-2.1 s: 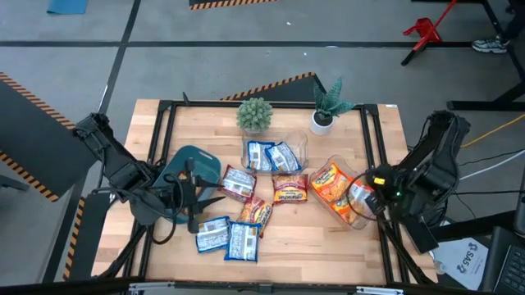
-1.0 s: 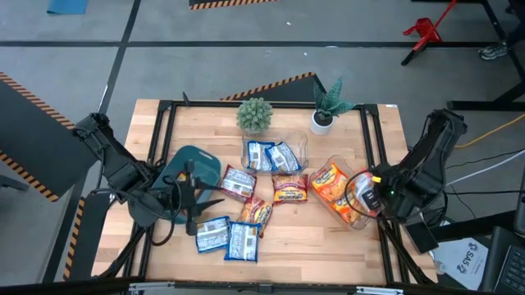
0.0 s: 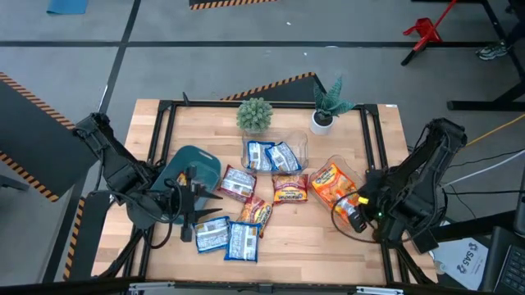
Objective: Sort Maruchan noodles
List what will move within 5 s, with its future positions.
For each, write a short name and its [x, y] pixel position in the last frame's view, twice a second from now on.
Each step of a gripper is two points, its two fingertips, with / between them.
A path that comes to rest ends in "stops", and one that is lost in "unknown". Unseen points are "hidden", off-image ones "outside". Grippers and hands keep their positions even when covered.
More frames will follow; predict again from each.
robot's left gripper: [223, 199]/[223, 208] [222, 203]/[221, 212] [222, 203]/[221, 212] [222, 202]/[221, 212] [221, 201]/[221, 210] [221, 201]/[221, 210] [221, 200]/[221, 209] [220, 203]/[219, 212] [220, 202]/[219, 212] [219, 209]/[218, 218] [213, 224]/[210, 233]
robot's right gripper: [355, 208]/[355, 208] [354, 219]/[360, 214] [344, 218]/[352, 211] [355, 208]/[364, 200] [356, 214]/[364, 208] [369, 200]/[376, 196] [351, 210]/[357, 206] [345, 219]/[351, 215] [339, 213]/[344, 209] [305, 217]/[309, 210] [253, 238]/[255, 227]

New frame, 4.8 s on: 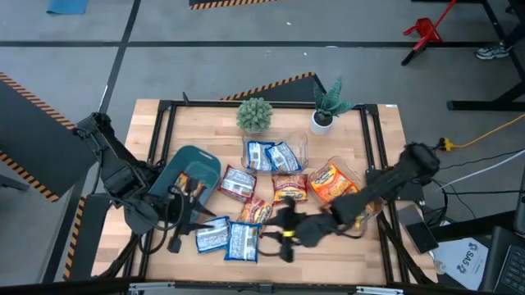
red and yellow noodle packet: [254, 216] [255, 216] [256, 216] [257, 216] [258, 219] [259, 220] [264, 218] [268, 216] stops
robot's left gripper: [217, 218]/[214, 227] [209, 225]/[207, 234] [209, 224]/[206, 233] [213, 225]/[211, 233] [228, 232]/[227, 240] [236, 247]/[236, 249] [244, 229]/[244, 229] [243, 232]/[243, 232] [232, 248]/[232, 248] stops
robot's right gripper: [263, 235]/[264, 227] [247, 234]/[251, 216] [252, 243]/[258, 225] [253, 249]/[260, 232] [255, 248]/[261, 230] [263, 270]/[269, 250] [258, 248]/[268, 229] [260, 248]/[270, 230] [260, 245]/[272, 228] [259, 243]/[271, 227] [256, 241]/[269, 227]

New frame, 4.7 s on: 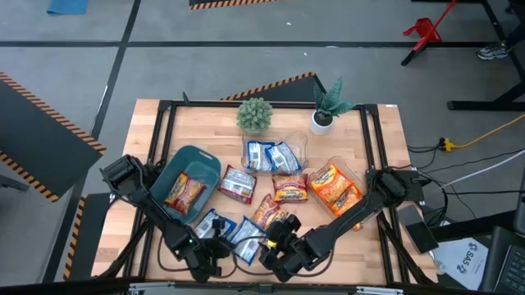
blue noodle packet: [247, 240] [246, 240] [245, 240] [244, 240] [242, 240] [241, 240] [242, 236] [246, 222] [267, 175] [280, 146] [279, 149]
robot's left gripper: [234, 246]/[234, 246] [234, 246]/[234, 246] [232, 248]/[232, 248] [231, 249]/[231, 249] [232, 248]/[232, 248] [232, 248]/[232, 248] [231, 246]/[231, 246] [231, 247]/[231, 247] [215, 226]/[215, 226] [213, 220]/[213, 220] [213, 217]/[213, 217]
robot's right gripper: [258, 242]/[271, 226] [256, 238]/[269, 223] [255, 235]/[268, 222] [251, 236]/[263, 220] [246, 239]/[256, 222] [245, 244]/[252, 230] [245, 239]/[248, 234] [248, 230]/[251, 225] [272, 176]/[277, 171] [288, 150]/[292, 146] [287, 153]/[291, 149]

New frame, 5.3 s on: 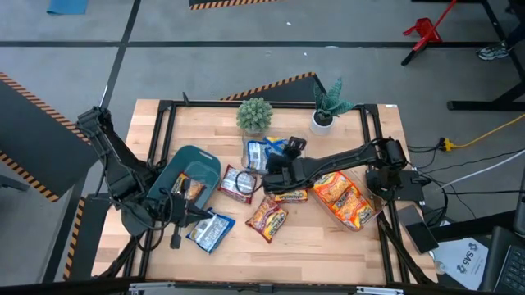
robot's right gripper: [284, 152]/[286, 147] [285, 157]/[285, 153] [286, 163]/[285, 156] [291, 169]/[290, 154] [291, 175]/[293, 158] [290, 175]/[291, 170] [291, 174]/[291, 174] [293, 165]/[293, 164] [274, 155]/[274, 155] [281, 168]/[281, 168] [272, 174]/[272, 174]

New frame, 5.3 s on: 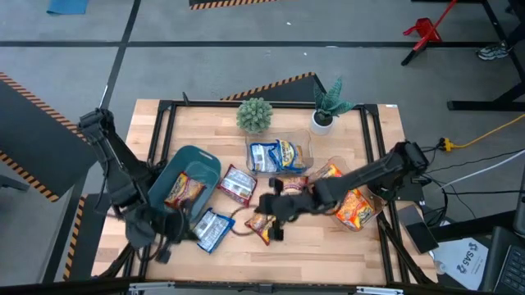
red and yellow noodle packet: [267, 221] [267, 221] [267, 220] [268, 220] [268, 220] [268, 220] [267, 220] [266, 220] [265, 220] [247, 218] [213, 187]
robot's left gripper: [202, 240]/[202, 240] [224, 239]/[224, 239] [256, 230]/[256, 230] [255, 229]/[255, 229] [254, 228]/[254, 228] [253, 228]/[253, 228] [253, 229]/[253, 229] [254, 227]/[254, 227] [254, 228]/[254, 228] [237, 231]/[237, 231] [190, 220]/[190, 220]
robot's right gripper: [255, 210]/[255, 210] [267, 236]/[267, 226] [295, 233]/[301, 222] [285, 226]/[294, 218] [280, 217]/[290, 211] [279, 216]/[293, 212] [271, 213]/[282, 211] [266, 214]/[274, 212] [265, 213]/[268, 213] [251, 216]/[254, 214] [217, 179]/[220, 177]

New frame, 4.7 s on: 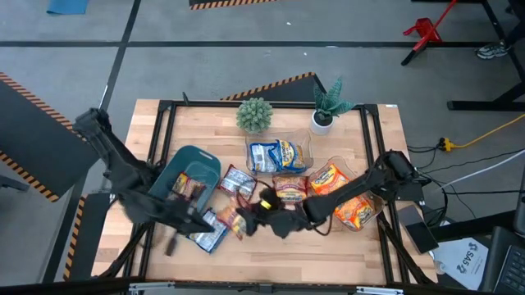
red and yellow noodle packet: [235, 216] [205, 176] [198, 169] [199, 170] [199, 168] [203, 173] [205, 170] stops
robot's left gripper: [217, 231]/[217, 231] [184, 221]/[184, 221] [178, 224]/[178, 224] [178, 220]/[178, 220] [179, 219]/[179, 219] [179, 219]/[179, 219] [179, 222]/[179, 222] [183, 229]/[183, 229] stops
robot's right gripper: [237, 209]/[240, 206] [202, 175]/[205, 172] [196, 164]/[199, 161] [196, 165]/[200, 162] [196, 165]/[199, 161] [195, 169]/[201, 161] [213, 168]/[218, 157] [244, 208]/[244, 197] [243, 205]/[242, 195] [244, 204]/[243, 194] [246, 194]/[246, 189]

